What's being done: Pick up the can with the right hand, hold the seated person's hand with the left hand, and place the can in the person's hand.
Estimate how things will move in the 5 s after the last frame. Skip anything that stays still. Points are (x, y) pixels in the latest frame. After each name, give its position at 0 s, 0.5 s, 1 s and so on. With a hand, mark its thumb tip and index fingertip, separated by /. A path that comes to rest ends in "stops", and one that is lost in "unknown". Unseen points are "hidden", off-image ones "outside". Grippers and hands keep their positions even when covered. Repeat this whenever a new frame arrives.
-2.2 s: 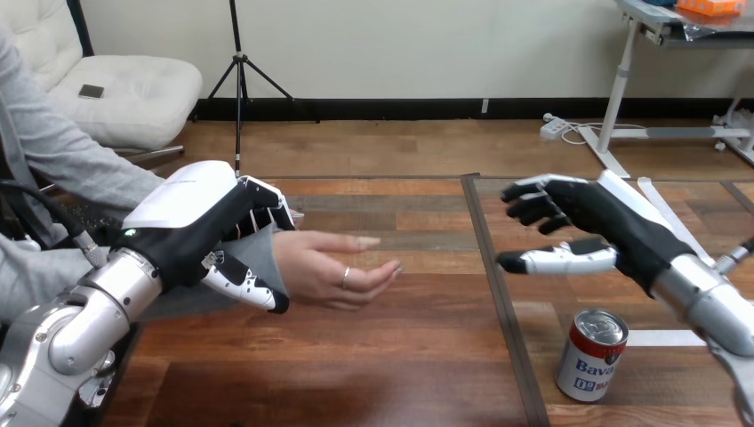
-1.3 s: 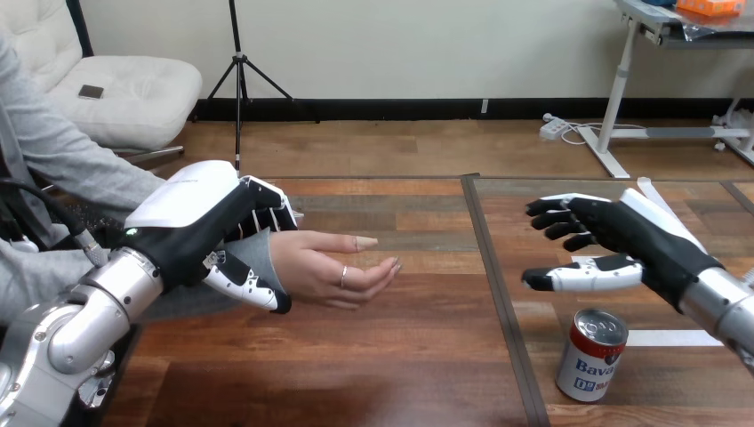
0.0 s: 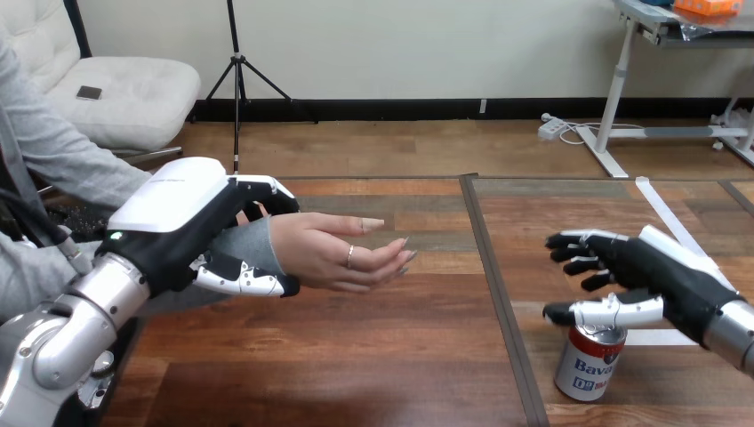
left robot hand: (297, 287)/(298, 210) (289, 283)/(289, 212) (284, 280)/(283, 209) (283, 279)/(282, 208) (283, 279)/(282, 207) (282, 279)/(282, 207) (282, 280)/(282, 208) (281, 280)/(281, 209) (281, 280)/(280, 211) (279, 279)/(277, 214) (276, 278)/(275, 217)
right robot hand: (544, 311)/(547, 242) (542, 334)/(538, 256) (550, 343)/(545, 261) (554, 356)/(548, 267) (557, 368)/(551, 274) (562, 379)/(551, 283) (568, 385)/(549, 294) (569, 378)/(554, 299) (575, 370)/(566, 302) (579, 365)/(578, 302) (581, 363)/(588, 300)
human hand on the right: (383, 223)/(406, 241) (378, 230)/(398, 247) (355, 269)/(366, 277) (328, 282)/(335, 292) (302, 295)/(303, 307) (286, 303)/(282, 317) (284, 302)/(278, 318) stops

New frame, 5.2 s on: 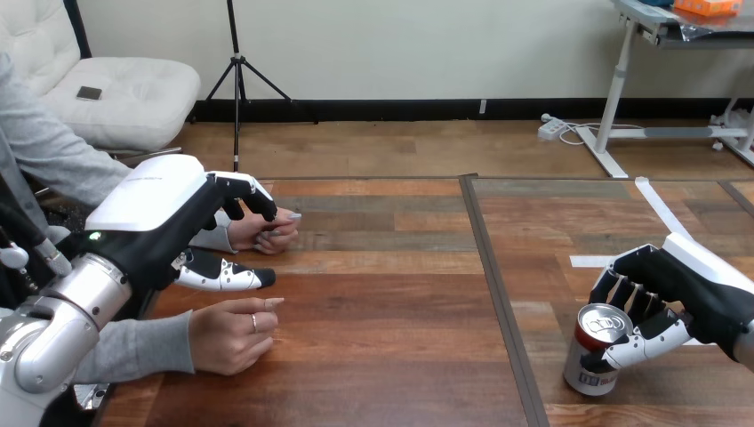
red and white drink can: (597, 349) (592, 347) (588, 347) (588, 346) (588, 340) (589, 334) (591, 328) stops
left robot hand: (275, 277)/(273, 218) (275, 276)/(273, 218) (275, 275)/(273, 218) (275, 274)/(273, 217) (276, 278)/(282, 213) (272, 308)/(279, 228) (265, 343)/(272, 248) (254, 373)/(264, 268) (247, 390)/(263, 281) (234, 392)/(250, 282) (206, 376)/(217, 271)
right robot hand: (582, 362)/(593, 300) (577, 360)/(587, 298) (573, 359)/(583, 297) (573, 358)/(583, 296) (573, 353)/(582, 292) (574, 346)/(585, 287) (575, 340)/(588, 281) stops
human hand on the left: (299, 216)/(289, 228) (299, 216)/(289, 228) (300, 215)/(289, 228) (299, 216)/(289, 228) (299, 215)/(289, 228) (299, 215)/(283, 229) (299, 216)/(275, 231) stops

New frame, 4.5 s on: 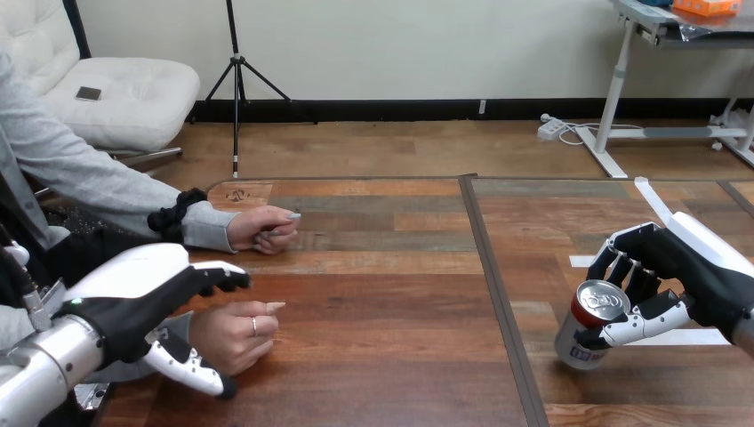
left robot hand: (234, 392)/(250, 282) (206, 376)/(217, 271) (187, 377)/(195, 277) (176, 389)/(182, 290) (175, 391)/(180, 295) (181, 383)/(189, 290) (186, 375)/(195, 290) (190, 367)/(202, 289) (193, 363)/(207, 289) (192, 366)/(208, 290) (190, 370)/(208, 292)
human hand on the right: (284, 304)/(276, 323) (284, 304)/(276, 323) (288, 305)/(279, 324) (292, 307)/(282, 325) (297, 310)/(286, 327) (302, 313)/(289, 329) (303, 314)/(290, 330) (304, 314)/(290, 331) stops

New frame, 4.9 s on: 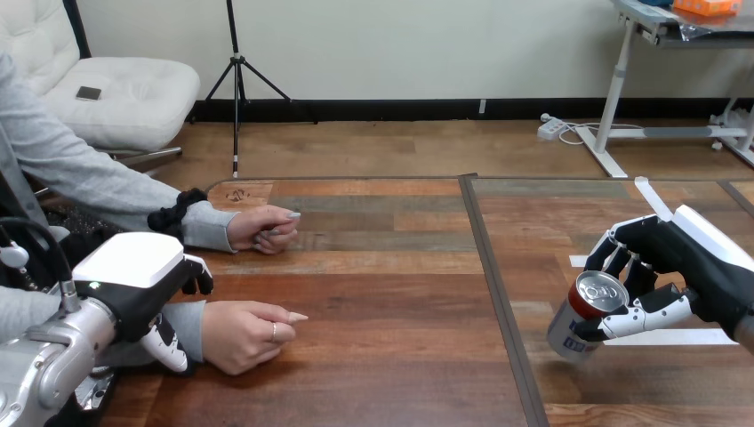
red and white drink can: (587, 316) (588, 314) (589, 311) (590, 310) (589, 308) (589, 308) (589, 308) (590, 309) (590, 309) (590, 307) (580, 297)
left robot hand: (191, 369)/(207, 291) (188, 371)/(208, 293) (187, 372)/(208, 294) (187, 372)/(207, 295) (187, 373)/(206, 295) (196, 360)/(211, 289) (209, 349)/(217, 284) (211, 352)/(216, 288) (215, 352)/(216, 289) (222, 338)/(219, 276) (229, 318)/(220, 256)
right robot hand: (574, 328)/(587, 268) (575, 326)/(589, 266) (577, 324)/(591, 263) (578, 322)/(592, 261) (577, 321)/(591, 259) (577, 321)/(591, 259) (577, 321)/(591, 259) (578, 321)/(592, 260) (578, 322)/(592, 260) (577, 321)/(591, 260) (568, 312)/(583, 250)
human hand on the right: (307, 317)/(292, 333) (312, 319)/(297, 335) (318, 322)/(302, 337) (323, 324)/(306, 338) (325, 324)/(307, 339) (326, 324)/(309, 339) (329, 323)/(312, 337) (331, 306)/(333, 329) (332, 288)/(351, 322) (330, 265)/(364, 316) (335, 232)/(372, 293)

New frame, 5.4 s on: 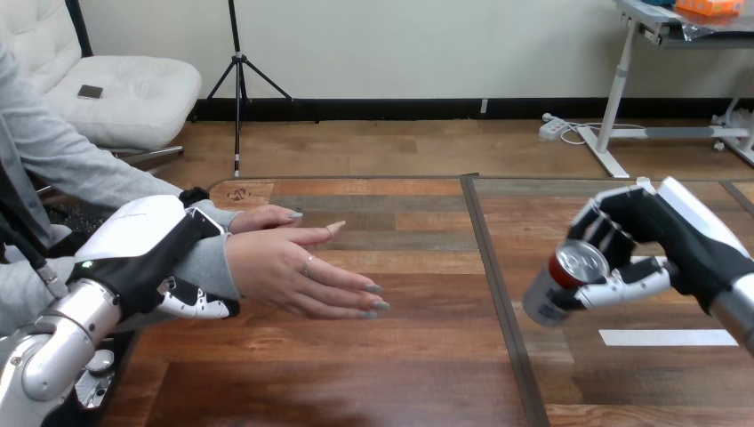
red and white drink can: (564, 283) (545, 272) (524, 262) (499, 253) (473, 245) (451, 243) (432, 241) (416, 243) (407, 246) stops
left robot hand: (237, 309)/(229, 247) (243, 308)/(232, 247) (247, 303)/(236, 243) (256, 303)/(245, 242) (266, 303)/(254, 241) (278, 295)/(265, 235) (287, 291)/(275, 231) (294, 290)/(281, 230) (299, 292)/(286, 231) stops
right robot hand: (553, 300)/(569, 237) (533, 287)/(548, 226) (511, 277)/(529, 216) (486, 269)/(503, 207) (462, 261)/(477, 199) (440, 258)/(453, 195) (422, 259)/(434, 196) (406, 262)/(418, 200) (396, 267)/(406, 204) stops
human hand on the right: (344, 224)/(381, 289) (349, 230)/(386, 297) (353, 225)/(392, 293) (362, 226)/(401, 295) (371, 224)/(410, 294) (380, 214)/(420, 286) (388, 214)/(427, 286) (393, 218)/(429, 289) (394, 228)/(426, 291) (395, 234)/(422, 288) (395, 233)/(421, 283)

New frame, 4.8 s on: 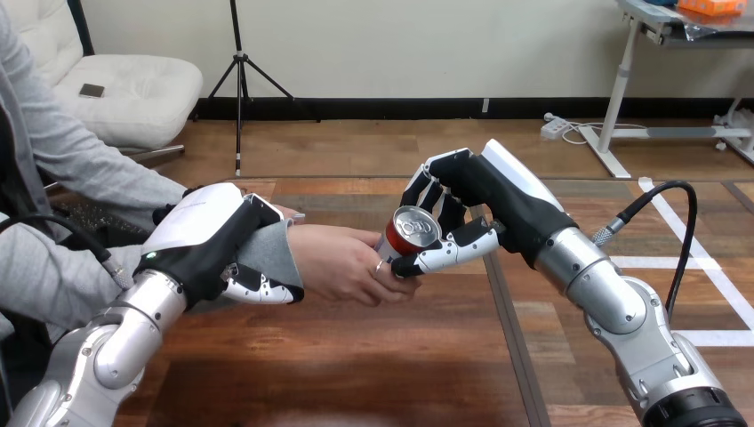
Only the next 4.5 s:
red and white drink can: (405, 245) (406, 243) (408, 240) (407, 234) (405, 218) (409, 216) (408, 243) (391, 281) (341, 292) (280, 295)
left robot hand: (303, 294)/(289, 232) (304, 293)/(290, 231) (307, 293)/(293, 229) (315, 295)/(302, 223) (335, 288)/(322, 213) (348, 275)/(332, 211) (355, 264)/(342, 208) (356, 224)/(338, 158) (327, 192)/(320, 128) (285, 184)/(293, 127)
right robot hand: (392, 268)/(403, 204) (393, 265)/(403, 201) (393, 260)/(405, 198) (392, 250)/(403, 190) (390, 229)/(399, 171) (388, 208)/(396, 165) (389, 197)/(395, 157) (409, 178)/(406, 131) (453, 172)/(436, 121) (469, 182)/(461, 126)
human hand on the right: (395, 234)/(421, 284) (395, 232)/(421, 280) (396, 228)/(422, 276) (397, 224)/(426, 269) (397, 213)/(434, 249) (401, 212)/(443, 243) (398, 239)/(436, 272) (379, 272)/(418, 306) (328, 280)/(368, 312) (268, 287)/(310, 313)

